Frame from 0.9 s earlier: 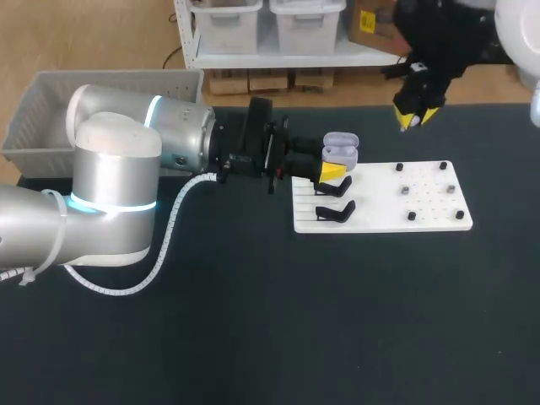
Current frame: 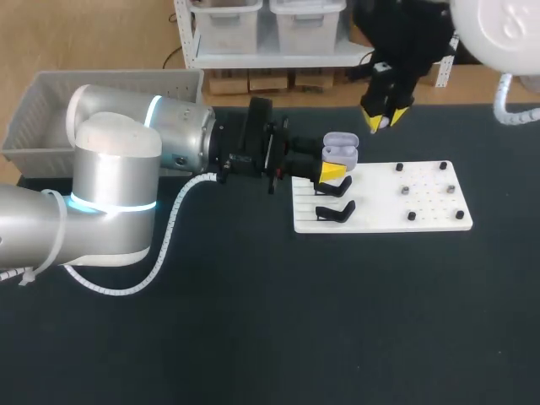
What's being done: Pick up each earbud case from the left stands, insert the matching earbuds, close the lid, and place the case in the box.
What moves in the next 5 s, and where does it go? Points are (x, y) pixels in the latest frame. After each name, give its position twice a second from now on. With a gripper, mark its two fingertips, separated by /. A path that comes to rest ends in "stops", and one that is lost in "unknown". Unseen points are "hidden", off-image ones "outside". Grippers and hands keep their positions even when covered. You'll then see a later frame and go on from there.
lavender earbud: (381, 124) (353, 132) (339, 136) (334, 139) (334, 142) (334, 145) (334, 149) (333, 152) (333, 152) (333, 152) hidden
robot's right gripper: (376, 126)/(386, 123) (347, 135)/(357, 132) (330, 136)/(340, 133) (329, 142)/(338, 138) (329, 144)/(338, 140) (330, 145)/(339, 142) (327, 149)/(337, 145) (311, 137)/(353, 123) (339, 101)/(397, 96) (345, 122)/(401, 118) (344, 137)/(400, 134)

